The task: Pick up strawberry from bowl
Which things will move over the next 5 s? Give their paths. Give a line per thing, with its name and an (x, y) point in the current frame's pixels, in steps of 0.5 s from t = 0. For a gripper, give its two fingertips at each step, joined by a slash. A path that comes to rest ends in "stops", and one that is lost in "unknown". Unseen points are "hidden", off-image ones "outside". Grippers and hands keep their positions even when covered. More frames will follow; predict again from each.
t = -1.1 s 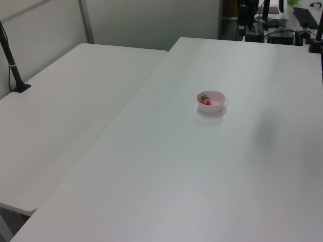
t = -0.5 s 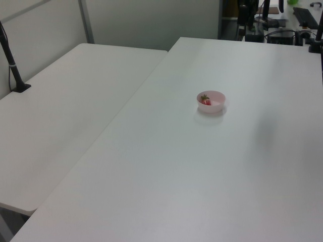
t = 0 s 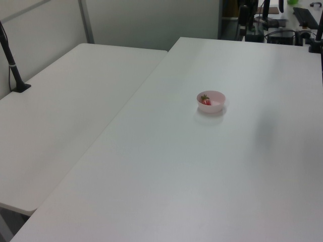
red strawberry: (206, 101) (206, 101) (206, 101) (206, 101) (206, 101) (207, 101) (207, 101) (206, 96) (206, 89) (230, 78) (251, 74)
black robot gripper: (241, 40)/(250, 30) (243, 43)/(252, 35) (222, 70)/(235, 62) (213, 91)/(224, 85) (207, 103)/(217, 97) (204, 106)/(215, 101) (205, 105)/(211, 102) (204, 100)/(210, 97) (205, 93)/(212, 89) (231, 81)/(235, 77) (254, 76)/(256, 73)

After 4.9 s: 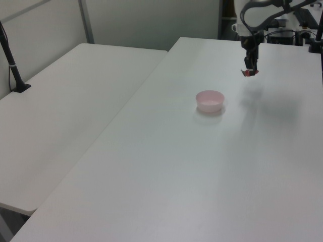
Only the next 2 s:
red strawberry: (250, 73) (259, 79) stops
black robot gripper: (252, 75)/(254, 72) (261, 83)/(263, 79) (258, 67)/(264, 60) (253, 33)/(264, 25) (250, 31)/(265, 25)

